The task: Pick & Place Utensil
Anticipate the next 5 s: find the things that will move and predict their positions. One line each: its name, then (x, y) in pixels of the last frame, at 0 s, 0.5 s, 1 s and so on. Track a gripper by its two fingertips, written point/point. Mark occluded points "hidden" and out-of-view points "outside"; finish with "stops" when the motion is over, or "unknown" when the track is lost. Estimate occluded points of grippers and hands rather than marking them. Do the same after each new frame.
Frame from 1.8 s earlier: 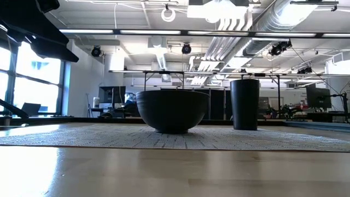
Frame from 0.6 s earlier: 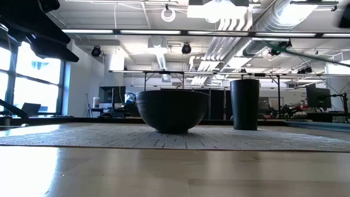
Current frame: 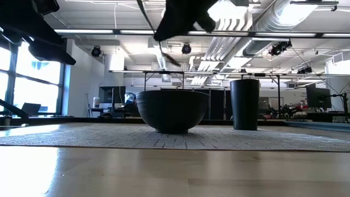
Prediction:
dark green fork: (155, 33) (156, 68) (156, 96) (156, 98) (155, 102) stops
robot's left gripper: (76, 60)/(64, 41) (71, 61)/(54, 40) (73, 61)/(57, 40) (72, 61)/(55, 40) (73, 61)/(57, 41) (56, 85)/(58, 72) (13, 113)/(32, 105) outside/(26, 118) (1, 124)/(32, 121) (6, 120)/(39, 117) (4, 125)/(31, 124)
robot's right gripper: (156, 39)/(156, 39) (161, 86)/(161, 86) (160, 106)/(160, 106) (160, 105)/(160, 106) (157, 103)/(161, 103) (158, 50)/(163, 53) (160, 43)/(164, 46) stops

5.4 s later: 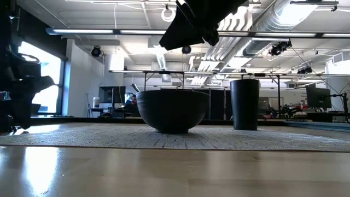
gray spoon: (8, 128) (13, 128) (21, 128) (32, 127) (32, 127) (30, 127) (34, 119) (41, 104) (49, 89) (126, 26) (165, 54)
robot's left gripper: (11, 128)/(29, 127) (23, 127)/(33, 126) (25, 127)/(31, 127) (25, 127)/(27, 127) (26, 126)/(29, 126) (4, 129)/(6, 129) (7, 130)/(9, 131) (13, 131)/(14, 131) (42, 106)/(42, 106) (119, 34)/(119, 34) (174, 50)/(174, 50)
robot's right gripper: (161, 45)/(165, 48) (161, 45)/(165, 48) (161, 45)/(165, 48) (161, 45)/(165, 48) (161, 45)/(165, 48) (161, 45)/(165, 48) (160, 44)/(164, 48) (160, 44)/(164, 47) (179, 20)/(182, 25) (201, 31)/(202, 36) (228, 62)/(226, 67)

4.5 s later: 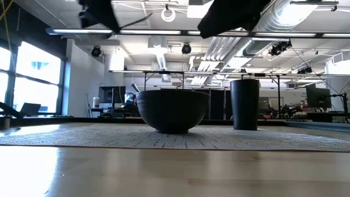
gray spoon: (126, 26) (165, 54) (189, 79) (190, 99) (192, 105) stops
robot's left gripper: (119, 34)/(119, 34) (174, 50)/(174, 50) (180, 93)/(180, 93) (180, 107)/(181, 107) (180, 104)/(183, 103) (142, 53)/(143, 51) (16, 37)/(14, 35) outside outside outside outside
robot's right gripper: (201, 31)/(202, 36) (228, 62)/(226, 67) (226, 60)/(224, 66) (226, 60)/(224, 66) (226, 60)/(224, 66) (227, 63)/(225, 68) (222, 60)/(220, 65) (201, 27)/(198, 34) (191, 37)/(189, 42) (196, 28)/(194, 34) (196, 28)/(194, 35)

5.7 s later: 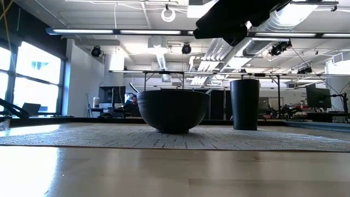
wrapped orange straw: (1, 125) (26, 57) (77, 37) (109, 34) (109, 33) (113, 35) (172, 33) (232, 31) (244, 49) (244, 65) (240, 82)
robot's left gripper: outside (3, 71)/(3, 71) (100, 6)/(100, 6) outside outside outside outside outside outside outside outside
robot's right gripper: (197, 28)/(194, 35) (193, 29)/(192, 35) outside outside outside outside outside outside (240, 25)/(240, 25) (238, 51)/(241, 52) (242, 30)/(248, 33)

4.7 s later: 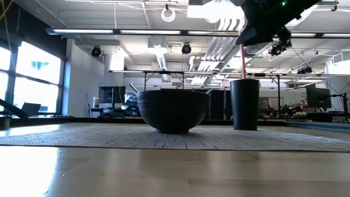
wrapped orange straw: (243, 70) (239, 85) (239, 89) stops
robot's left gripper: outside (112, 7)/outside (117, 36)/(116, 24) (117, 23)/(115, 11) (99, 32)/(96, 21) (93, 38)/(88, 28) (91, 41)/(87, 31) (91, 49)/(87, 41) (88, 48)/(79, 40) (82, 46)/(71, 39) (82, 46)/(71, 39)
robot's right gripper: (236, 44)/(241, 46) (252, 23)/(257, 27) (257, 21)/(260, 25) (261, 28)/(258, 32) (270, 4)/(270, 5) (284, 6)/(284, 6) (292, 22)/(292, 22) (295, 26)/(295, 26) (279, 40)/(279, 40) (278, 45)/(278, 46) (278, 46)/(278, 46)

